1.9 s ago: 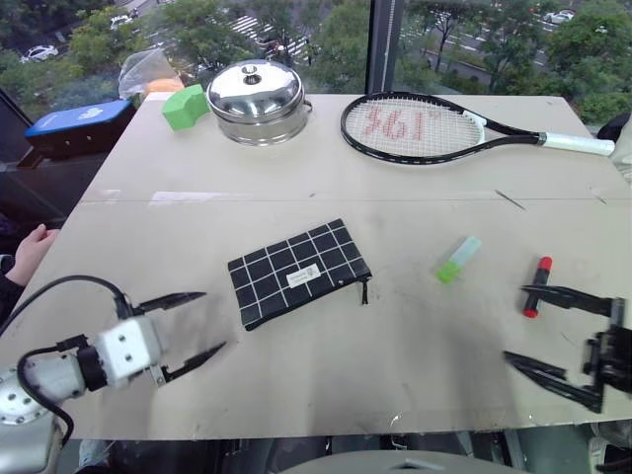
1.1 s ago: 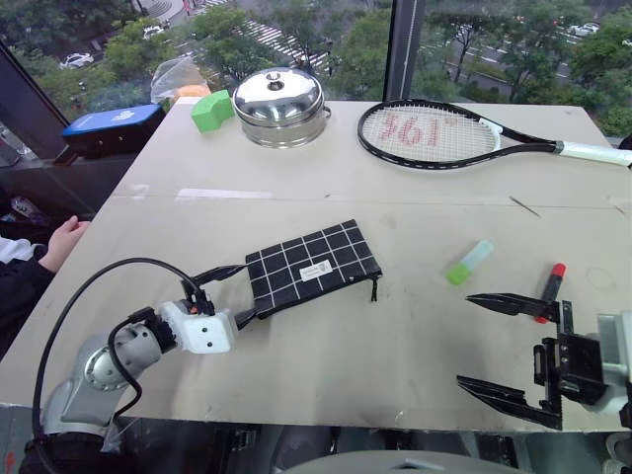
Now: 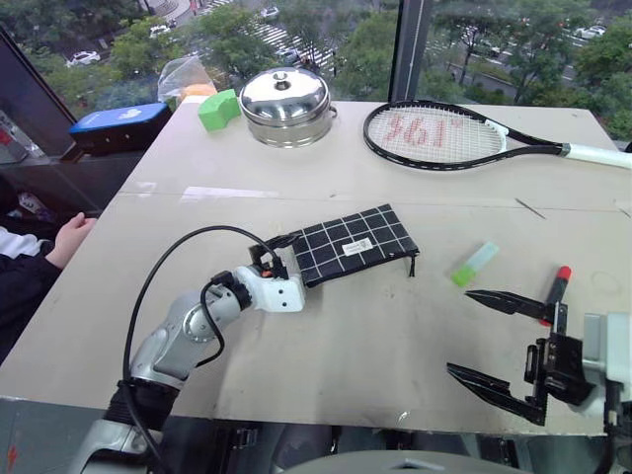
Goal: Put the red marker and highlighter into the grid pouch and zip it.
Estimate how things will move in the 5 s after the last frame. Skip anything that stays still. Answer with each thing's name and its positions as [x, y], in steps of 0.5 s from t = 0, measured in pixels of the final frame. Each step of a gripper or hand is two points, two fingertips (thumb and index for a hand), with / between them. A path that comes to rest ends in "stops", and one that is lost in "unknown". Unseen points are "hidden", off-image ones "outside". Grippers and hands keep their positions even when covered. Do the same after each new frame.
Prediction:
green highlighter: [475, 265] [474, 265] [467, 263] [460, 260] hidden [458, 260] hidden [458, 260] hidden [458, 260] [458, 260]
red and black marker: [555, 296] [555, 296] [547, 292] [539, 288] stops
left gripper: [301, 234]/[316, 276] [317, 245]/[325, 260] [325, 253]/[330, 260] [332, 258]/[336, 263] [334, 259]/[337, 264] [335, 260]/[338, 264] stops
right gripper: [464, 293]/[446, 363] [464, 288]/[440, 353] [444, 275]/[425, 315] [420, 259]/[409, 270] [411, 250]/[407, 255] [419, 252]/[417, 256] [424, 255]/[421, 260] [415, 246]/[403, 265] [414, 246]/[401, 265] [423, 248]/[410, 265] [418, 249]/[413, 256]
human hand: [82, 213]/[97, 219] [83, 217]/[97, 223] [69, 221]/[83, 227] [52, 225]/[67, 231] stops

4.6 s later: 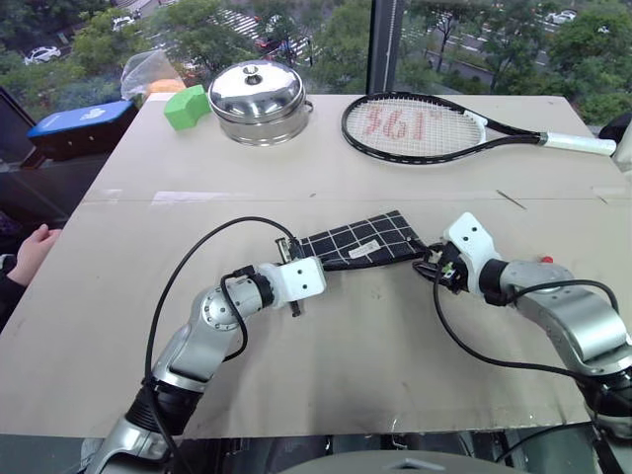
black grid pouch: [359, 243] [359, 244] [360, 243] [368, 236] [376, 231] [383, 228] [390, 224] [385, 226] [380, 224] [376, 222] [371, 219]
left gripper: [341, 259]/[344, 263] [340, 259]/[343, 263] [342, 258]/[345, 262] [343, 246]/[346, 250] [345, 237]/[348, 241] [347, 232]/[350, 236] [348, 226]/[351, 230] [343, 228]/[346, 232] [337, 225]/[340, 229] [333, 221]/[336, 225] [329, 222]/[332, 226]
right gripper: [425, 248]/[412, 265] [417, 249]/[414, 254] [412, 246]/[410, 250] [408, 230]/[406, 235] [403, 228]/[398, 236] [405, 226]/[396, 238] [407, 223]/[395, 239] [422, 223]/[406, 235] [449, 219]/[416, 236] [478, 228]/[436, 245] [458, 254]/[433, 260]

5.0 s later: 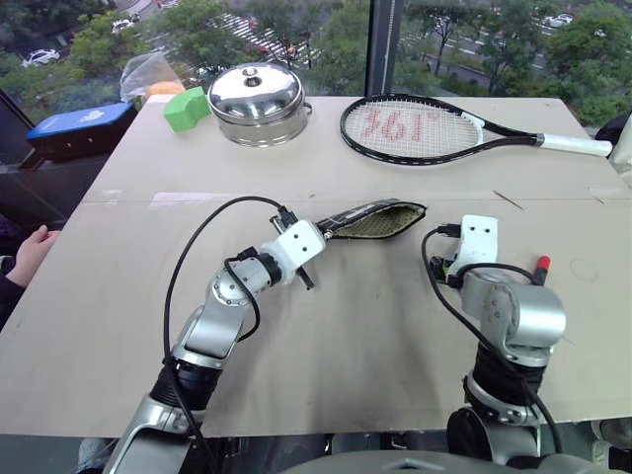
black grid pouch: [371, 219] [375, 221] [389, 228] [394, 232] [394, 234] [396, 234] [398, 233] [396, 232] [397, 233] [392, 243] [390, 250]
green highlighter: [457, 260] [473, 245] [412, 232] [386, 229] [391, 226] [395, 225] [397, 224] hidden hidden hidden hidden
red and black marker: [537, 287] [532, 285] [536, 287] [536, 287] [535, 286] [529, 283] [500, 249] [448, 242] [408, 229] [397, 232] hidden
left gripper: [329, 222]/[332, 226] [331, 223]/[334, 227] [351, 230]/[354, 234] [355, 231]/[357, 235] [351, 230]/[354, 234] [350, 229]/[353, 233] [351, 227]/[354, 231] [350, 224]/[353, 228] [349, 222]/[352, 226] [341, 226]/[344, 230] [337, 233]/[340, 237]
right gripper: [458, 254]/[433, 260] [482, 246]/[475, 251] [421, 231]/[420, 238] [426, 244]/[423, 250] [482, 269]/[475, 274] [526, 289]/[518, 293] [512, 256]/[507, 265] [468, 237]/[459, 260] [433, 209]/[419, 250] [395, 248]/[374, 288] [356, 212]/[340, 255]

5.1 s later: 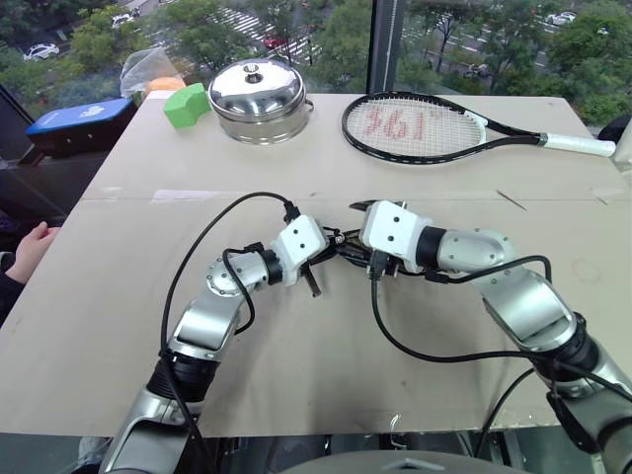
black grid pouch: [390, 251] [390, 253] [391, 255] [392, 258] [391, 262] [389, 263] [388, 263] [388, 264] [391, 270] [390, 274] [383, 271]
left gripper: [336, 234]/[339, 238] [336, 238]/[339, 242] [337, 244]/[340, 248] [338, 247]/[341, 251] [341, 250]/[344, 254] [340, 253]/[343, 257] [340, 254]/[343, 258] [340, 256]/[343, 260] [343, 262]/[345, 266] [342, 266]/[344, 270] [334, 265]/[337, 269]
right gripper: [349, 205]/[334, 248] [356, 221]/[349, 245] [370, 232]/[368, 244] [380, 233]/[375, 243] [349, 223]/[339, 239] [332, 247]/[332, 258] [337, 247]/[337, 272] [327, 251]/[328, 269] [325, 256]/[325, 264] [338, 252]/[335, 264] [367, 239]/[356, 269]

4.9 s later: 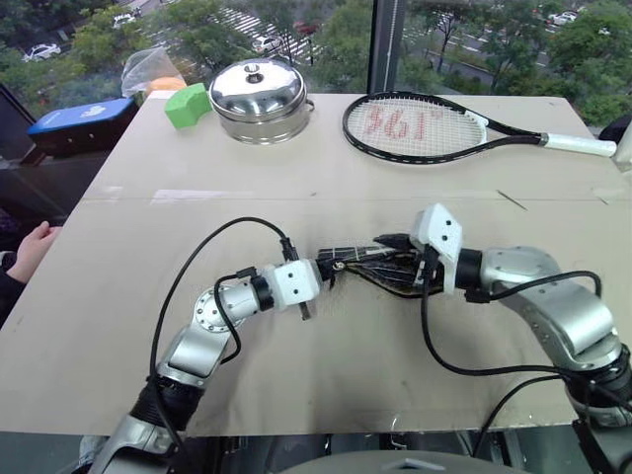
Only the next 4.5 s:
black grid pouch: [383, 272] [382, 271] [383, 271] [385, 273] [388, 274] [390, 276] [389, 277] [384, 274] [378, 269] [372, 263]
left gripper: [334, 265]/[337, 269] [334, 265]/[337, 269] [334, 266]/[337, 270] [334, 268]/[337, 272] [337, 267]/[340, 271] [340, 267]/[343, 271] [339, 270]/[342, 274] [330, 272]/[334, 279] [302, 276]/[312, 296] [274, 280]/[290, 312]
right gripper: [373, 239]/[361, 267] [344, 239]/[337, 279] [323, 238]/[322, 279] [317, 265]/[317, 273] [319, 262]/[320, 282] [320, 263]/[322, 283] [328, 267]/[328, 273] [371, 265]/[368, 273] [443, 273]/[428, 295] [514, 281]/[487, 316]

